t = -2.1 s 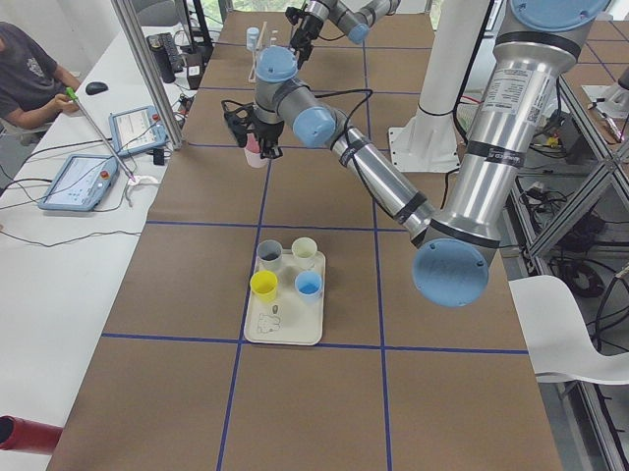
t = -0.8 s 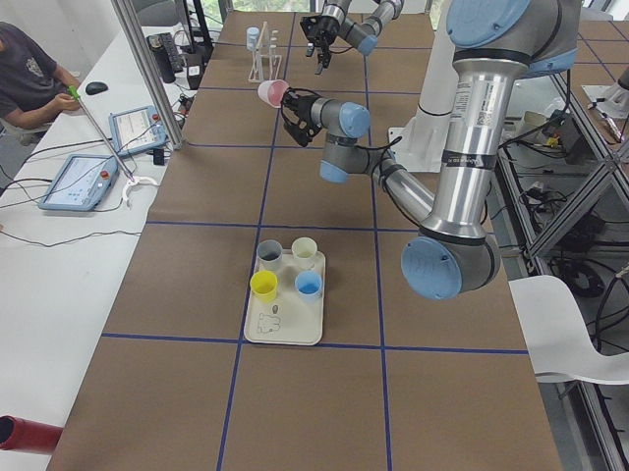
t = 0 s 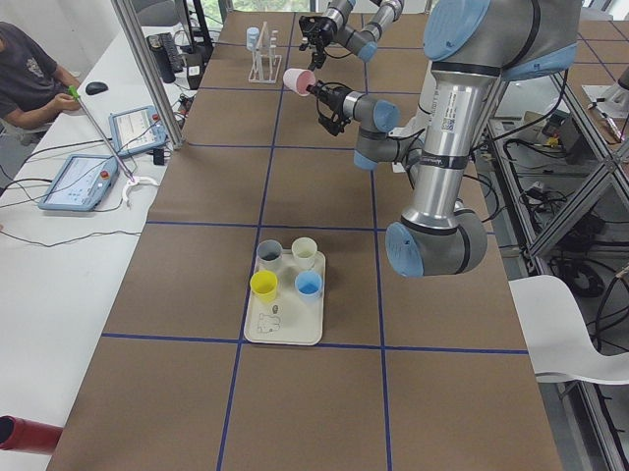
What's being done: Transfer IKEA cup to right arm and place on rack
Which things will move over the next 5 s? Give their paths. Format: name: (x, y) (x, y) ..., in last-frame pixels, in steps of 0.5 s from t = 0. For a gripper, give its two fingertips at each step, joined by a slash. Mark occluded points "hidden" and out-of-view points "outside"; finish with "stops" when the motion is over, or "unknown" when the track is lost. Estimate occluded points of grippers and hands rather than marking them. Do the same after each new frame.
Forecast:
pink cup: (299, 81) (303, 81) (306, 80) (310, 80) (312, 79) (313, 77) (314, 77) (314, 77) (308, 75) (293, 70) (277, 67)
robot's left gripper: (309, 88)/(308, 88) (312, 89)/(312, 89) (314, 88)/(314, 87) (318, 87)/(318, 87) (321, 87)/(321, 87) (322, 86)/(322, 86) (323, 85)/(323, 84) (323, 84)/(322, 83) (327, 87)/(320, 75) (329, 92)/(319, 73) (324, 95)/(318, 72)
robot's right gripper: (302, 52)/(309, 72) (302, 55)/(309, 75) (301, 60)/(309, 81) (301, 63)/(309, 83) (302, 65)/(309, 85) (301, 67)/(309, 87) (301, 67)/(309, 87) (300, 73)/(306, 88) (299, 74)/(304, 87) (286, 67)/(291, 80) (262, 64)/(266, 73)

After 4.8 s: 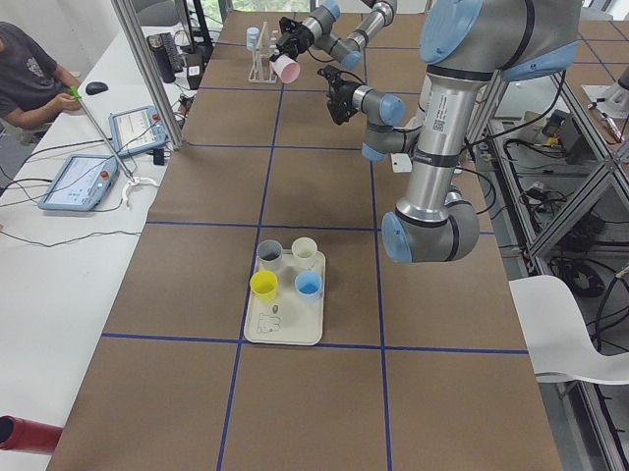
pink cup: (285, 68) (268, 67) (256, 53) (244, 37) (236, 26) (233, 21) (236, 24) (241, 30) (247, 36) (251, 40) (251, 42)
robot's left gripper: (327, 93)/(319, 72) (315, 106)/(311, 82) (291, 125)/(284, 99) (269, 142)/(258, 115) (259, 162)/(250, 134) (257, 182)/(250, 154) stops
robot's right gripper: (273, 63)/(276, 75) (254, 62)/(257, 69) (239, 49)/(243, 51) (229, 33)/(233, 31) (222, 17)/(227, 10) (220, 15)/(224, 8) (224, 23)/(228, 14) (232, 32)/(235, 23) (237, 35)/(239, 26) stops

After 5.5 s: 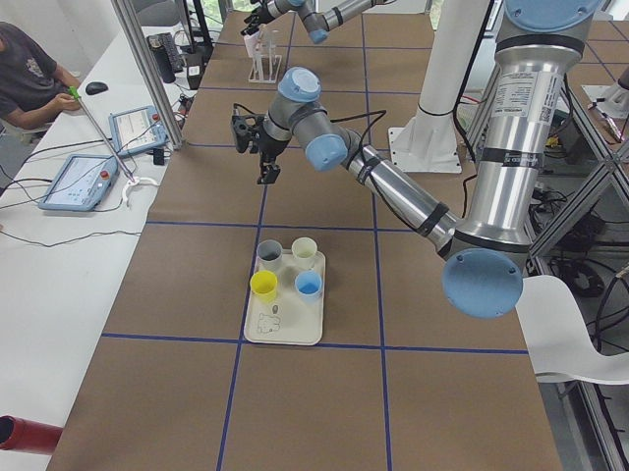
robot's left gripper: (260, 183)/(253, 155) (260, 183)/(253, 155) (261, 188)/(255, 160) (260, 203)/(259, 176) (262, 231)/(265, 204) (259, 264)/(266, 235) (249, 293)/(254, 264) (252, 300)/(255, 272) (258, 302)/(261, 274) (262, 307)/(265, 280) (264, 304)/(266, 288)
robot's right gripper: (242, 36)/(245, 25) (242, 35)/(245, 23) (240, 25)/(242, 15) (247, 12)/(249, 5) (255, 15)/(260, 15) (266, 21)/(271, 29) (272, 27)/(279, 38) stops

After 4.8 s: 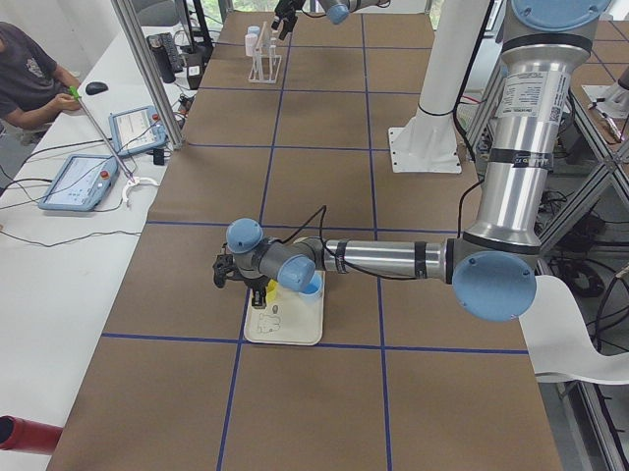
yellow cup: (263, 286) (263, 286) (263, 273) (263, 234) (263, 195) (263, 159) (263, 134) (263, 109) (271, 97) (282, 90) (294, 86)
robot's left gripper: (263, 307)/(266, 284) (266, 299)/(266, 294) (258, 291)/(258, 290) (260, 252)/(260, 252) (266, 199)/(266, 198) (270, 158)/(270, 158) (269, 136)/(269, 136) (269, 117)/(269, 116) (273, 106)/(273, 106) (290, 97)/(289, 97) (303, 94)/(302, 94)
robot's right gripper: (274, 31)/(281, 41) (274, 31)/(281, 41) (274, 31)/(281, 41) (274, 32)/(281, 41) (276, 32)/(282, 42) (287, 47)/(294, 57) (300, 60)/(308, 73) (304, 62)/(312, 77) (302, 60)/(310, 76) stops

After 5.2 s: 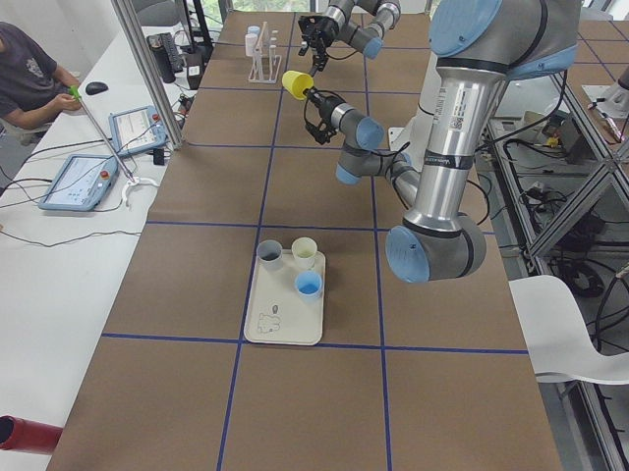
yellow cup: (298, 84) (302, 82) (307, 80) (311, 78) (313, 76) (315, 75) (316, 74) (316, 73) (316, 73) (310, 70) (292, 61)
robot's left gripper: (305, 92)/(305, 92) (311, 88)/(311, 88) (314, 86)/(314, 86) (319, 85)/(318, 85) (321, 83)/(321, 83) (323, 81)/(323, 81) (324, 81)/(323, 81) (324, 81)/(324, 81) (327, 83)/(321, 75) (331, 89)/(319, 72) (329, 90)/(318, 72)
robot's right gripper: (301, 57)/(310, 76) (302, 58)/(311, 78) (302, 60)/(311, 79) (302, 61)/(311, 80) (303, 62)/(312, 81) (303, 62)/(312, 81) (303, 64)/(312, 83) (303, 67)/(311, 84) (303, 70)/(309, 83) (296, 65)/(302, 78) (275, 53)/(281, 66)

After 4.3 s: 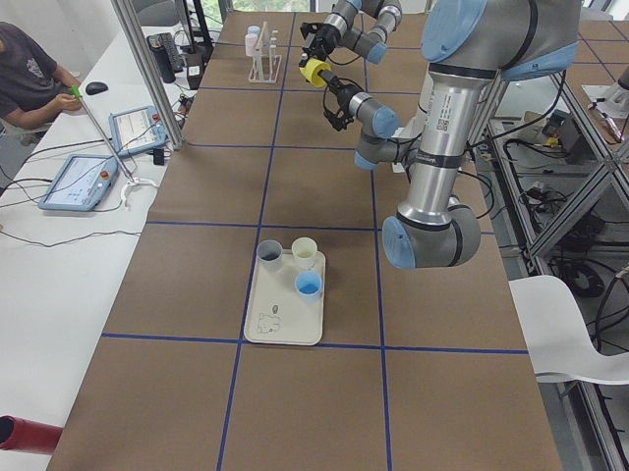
yellow cup: (316, 73) (298, 64) (280, 55) (263, 46) (251, 38) (239, 30) (237, 29) (238, 31) (242, 40) (246, 48) (249, 52)
robot's left gripper: (331, 89)/(319, 72) (330, 90)/(318, 72) (324, 92)/(315, 72) (306, 105)/(300, 79) (283, 119)/(276, 91) (270, 135)/(262, 107) stops
robot's right gripper: (300, 67)/(306, 81) (283, 58)/(289, 71) (262, 43)/(267, 55) (249, 39)/(253, 45) (239, 34)/(244, 31) (229, 28)/(235, 21) (226, 29)/(232, 21) (230, 34)/(235, 26) (236, 40)/(241, 31) (238, 42)/(242, 33) (240, 45)/(245, 33)

